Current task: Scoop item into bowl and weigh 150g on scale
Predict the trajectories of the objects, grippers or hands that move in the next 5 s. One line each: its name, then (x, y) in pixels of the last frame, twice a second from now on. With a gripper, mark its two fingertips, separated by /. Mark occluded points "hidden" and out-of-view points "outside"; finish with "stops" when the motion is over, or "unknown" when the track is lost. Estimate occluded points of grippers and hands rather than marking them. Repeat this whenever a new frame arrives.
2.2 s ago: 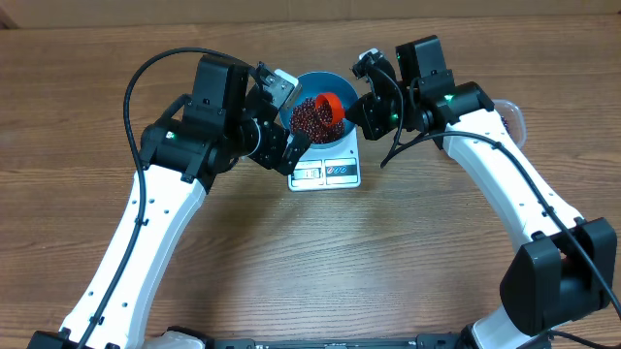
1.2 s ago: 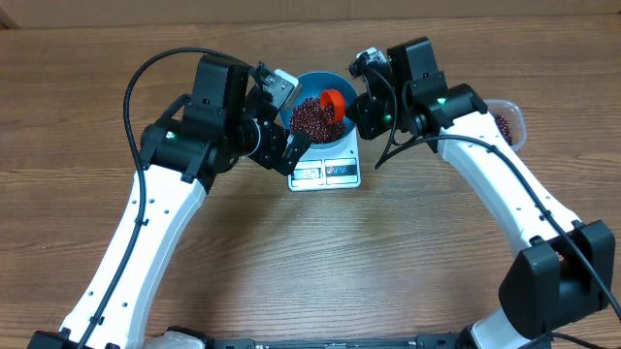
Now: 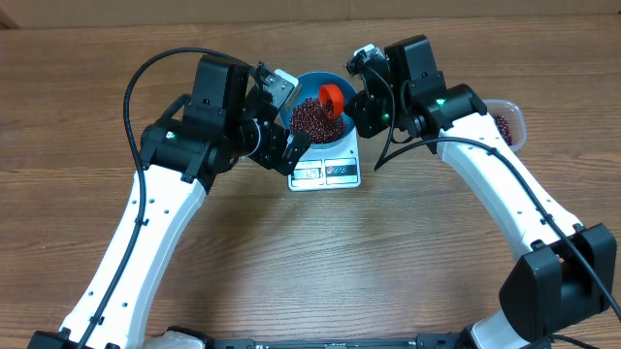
orange measuring scoop: (333, 100) (334, 103) (337, 104) (338, 103) (336, 96) (335, 100) (381, 95) (440, 88) (485, 86) (480, 102) (475, 118)
robot's right gripper: (350, 109)/(350, 109) (350, 111)/(350, 111) (351, 116)/(351, 116) (352, 111)/(352, 111) (351, 108)/(351, 108) (350, 113)/(350, 113) (359, 107)/(359, 107) (400, 84)/(400, 84) (492, 107)/(492, 107) (483, 130)/(483, 130) (464, 132)/(464, 132)

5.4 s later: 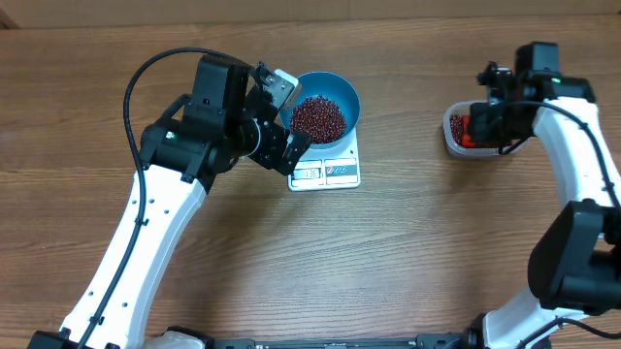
orange measuring scoop: (471, 131) (471, 130) (472, 132) (477, 132) (486, 130) (494, 127) (491, 114) (457, 99) (376, 84) (341, 88) (335, 93)
robot's right gripper: (471, 131)/(471, 131) (480, 130)/(480, 130) (482, 136)/(482, 136) (495, 139)/(495, 139) (505, 138)/(505, 138) (519, 136)/(519, 136) (525, 127)/(525, 127) (486, 115)/(486, 115) (404, 91)/(404, 91) (364, 94)/(364, 94) (365, 96)/(365, 96)

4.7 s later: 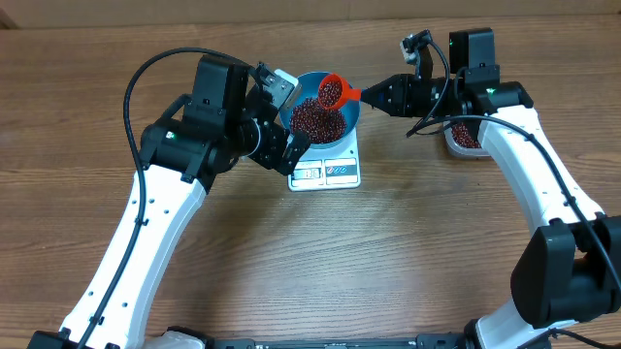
orange measuring scoop: (337, 92) (334, 94) (335, 96) (340, 98) (343, 99) (338, 105) (334, 111) stops
robot's right gripper: (366, 96)/(366, 96) (363, 98)/(363, 98) (363, 100)/(363, 100) (365, 102)/(366, 102) (367, 103)/(367, 103) (358, 110)/(358, 110) (359, 112)/(359, 112) stops

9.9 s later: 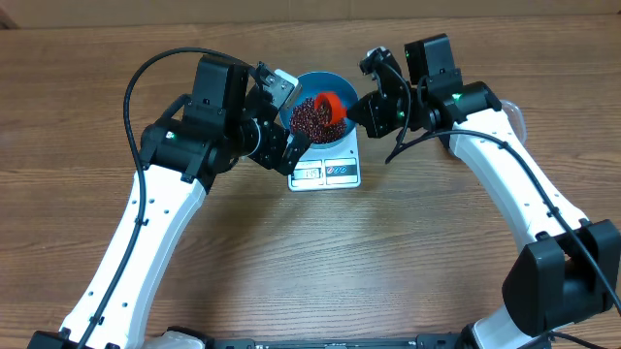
orange measuring scoop: (331, 108) (331, 108) (331, 107) (330, 106) (330, 106) (332, 105) (340, 99) (351, 93) (370, 88) (412, 87) (490, 105)
robot's right gripper: (352, 113)/(352, 113) (352, 112)/(352, 112) (353, 112)/(353, 112) (353, 111)/(353, 111) (353, 109)/(353, 109) (354, 109)/(354, 109) (354, 110)/(354, 110) (362, 105)/(362, 105) (416, 92)/(416, 92) (449, 91)/(449, 91) (515, 118)/(515, 118)

